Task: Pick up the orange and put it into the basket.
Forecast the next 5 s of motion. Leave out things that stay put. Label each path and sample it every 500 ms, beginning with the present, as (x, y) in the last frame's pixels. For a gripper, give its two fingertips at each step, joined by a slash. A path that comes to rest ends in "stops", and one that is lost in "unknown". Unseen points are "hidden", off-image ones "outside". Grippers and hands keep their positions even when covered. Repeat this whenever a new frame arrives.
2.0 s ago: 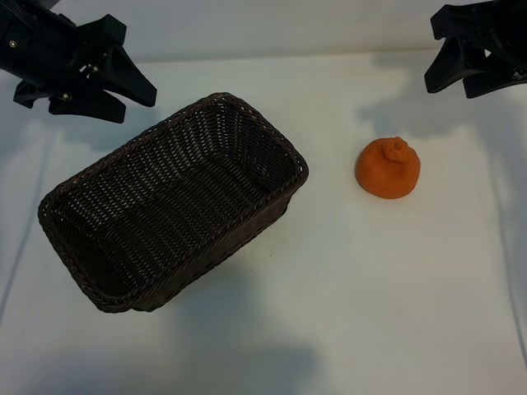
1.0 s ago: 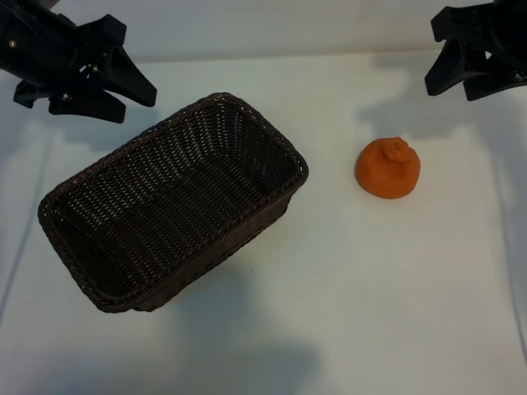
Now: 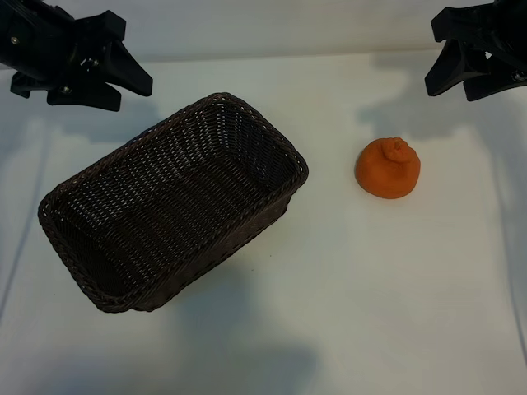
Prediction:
dark brown wicker basket: (173, 202) (173, 202) (173, 202) (173, 202) (173, 202) (173, 202) (173, 202) (173, 202) (173, 202) (173, 202) (183, 196)
robot's left gripper: (121, 102)/(152, 88) (68, 87)/(101, 67) outside outside/(17, 233) outside/(24, 213) (4, 239)/(43, 214) (33, 235)/(68, 209) (40, 255)/(75, 230) (54, 261)/(86, 235) (79, 254)/(108, 229) (89, 247)/(98, 239)

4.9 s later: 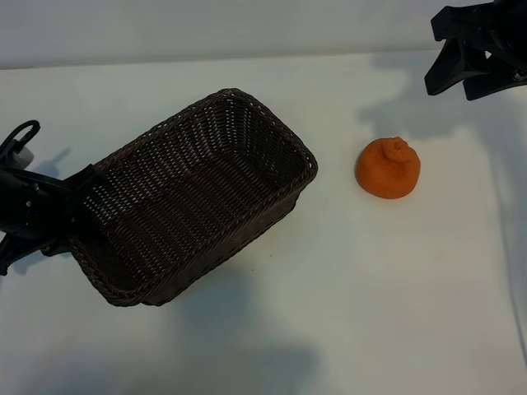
dark brown wicker basket: (182, 197) (185, 188) (159, 161) (157, 150) (198, 161) (225, 162) (240, 158) (263, 167) (261, 170) stops
robot's left gripper: (89, 247)/(98, 239) (87, 231)/(96, 224) (28, 171)/(41, 166) (25, 143)/(37, 140) (101, 156)/(112, 153) (130, 166)/(140, 164) (152, 147)/(162, 145) (174, 160)/(184, 158) (173, 163)/(183, 161) (173, 163)/(183, 161) (170, 165)/(190, 160)

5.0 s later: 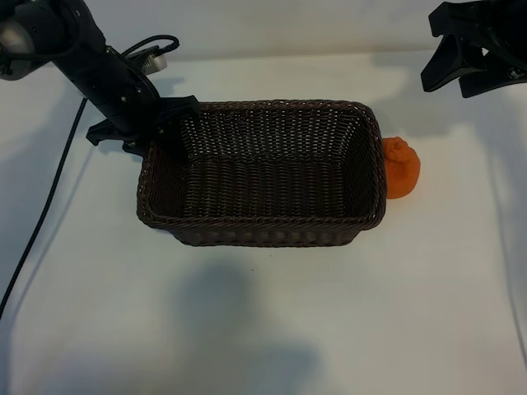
robot's left gripper: (171, 164)/(189, 160) (167, 169)/(192, 163) (164, 159)/(190, 152) (140, 125)/(168, 119) (115, 91)/(145, 86) (111, 118)/(141, 115) (68, 140)/(98, 134) (68, 141)/(99, 134) (68, 129)/(99, 122) stops
robot's right gripper: (428, 83)/(460, 89) (428, 83)/(460, 89) (428, 83)/(460, 89) (428, 83)/(460, 89) (428, 83)/(460, 89) (428, 83)/(460, 89) (428, 83)/(460, 89) (426, 76)/(459, 83) (426, 75)/(459, 81) (433, 78)/(466, 82) (442, 85)/(475, 85)

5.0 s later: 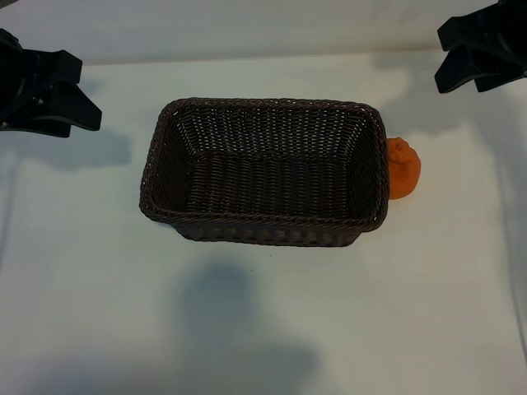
orange: (388, 168) (388, 168) (388, 168) (388, 168) (388, 168) (388, 168) (388, 168) (388, 168) (390, 165) (401, 155) (414, 142)
robot's right gripper: (442, 85)/(475, 85) (429, 110)/(460, 110) (428, 123)/(457, 118) (425, 136)/(454, 132) (413, 156)/(444, 155) (410, 156)/(442, 156) (401, 152)/(433, 154) (392, 156)/(423, 160) (395, 149)/(419, 152) (393, 162)/(416, 165) (407, 150)/(410, 150)

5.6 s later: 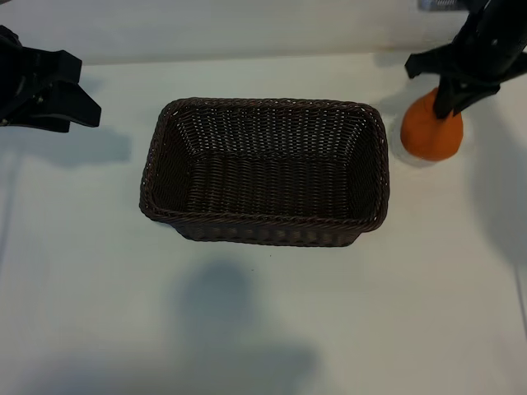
orange: (431, 125) (436, 93) (441, 62) (372, 83) (305, 89) (285, 122) (280, 160) (278, 178) (280, 180) (280, 177) (285, 179)
robot's right gripper: (438, 115)/(442, 115) (457, 70)/(462, 70) (460, 43)/(465, 43) (383, 67)/(388, 66) (304, 68)/(309, 67) (287, 103)/(291, 102) (267, 158)/(271, 156) (280, 168)/(284, 166) (278, 166)/(281, 164) (268, 167)/(287, 158) (260, 159)/(287, 146)

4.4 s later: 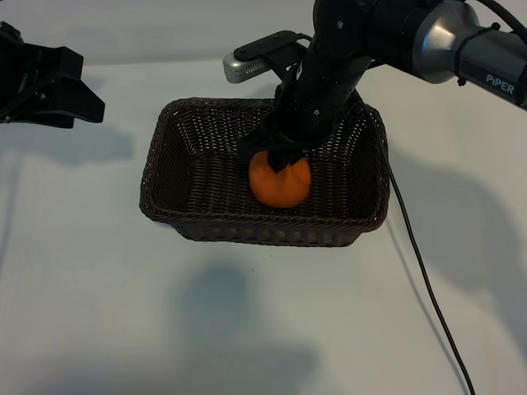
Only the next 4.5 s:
robot's left gripper: (72, 118)/(102, 113) (72, 118)/(102, 113) (72, 118)/(102, 112) (72, 118)/(102, 113) (72, 118)/(102, 113) (72, 117)/(102, 112) (72, 117)/(102, 112) (83, 112)/(111, 104) (98, 106)/(125, 97) (100, 121)/(126, 113)
robot's right gripper: (272, 167)/(284, 161) (263, 165)/(289, 153) (275, 136)/(303, 121) (280, 114)/(309, 100) (321, 86)/(349, 75) (403, 101)/(430, 94) (401, 103)/(427, 95) (409, 93)/(436, 84) stops

